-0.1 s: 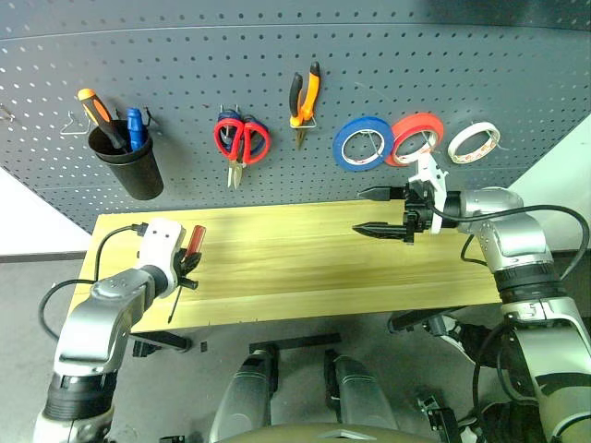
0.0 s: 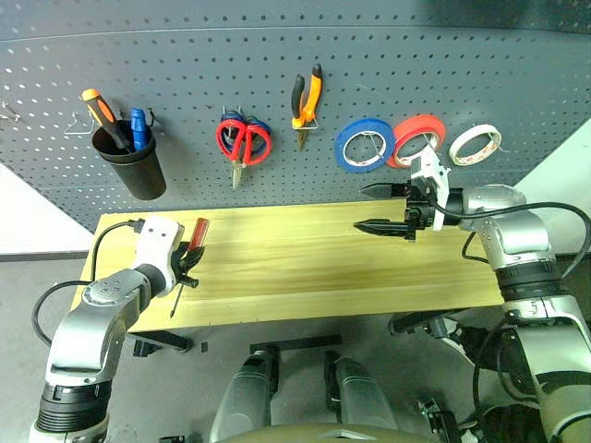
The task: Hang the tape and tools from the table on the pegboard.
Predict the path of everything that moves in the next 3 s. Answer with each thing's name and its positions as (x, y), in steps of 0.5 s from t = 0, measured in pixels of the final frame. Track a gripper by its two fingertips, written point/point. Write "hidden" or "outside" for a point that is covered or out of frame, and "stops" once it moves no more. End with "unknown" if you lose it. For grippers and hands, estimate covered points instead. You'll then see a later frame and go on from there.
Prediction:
red-handled screwdriver: (191, 257) (167, 187) (144, 118) (126, 76) (133, 106) (139, 137) (139, 152)
left gripper: (187, 243)/(204, 247) (160, 176)/(181, 180) (133, 110)/(157, 114) (110, 66)/(136, 69) (110, 80)/(145, 87) (109, 94)/(154, 105) (113, 110)/(163, 124)
right gripper: (359, 191)/(354, 224) (353, 181)/(348, 215) (347, 171)/(343, 206) (339, 159)/(336, 194) (340, 158)/(337, 193) (342, 156)/(338, 192) (347, 158)/(343, 194)

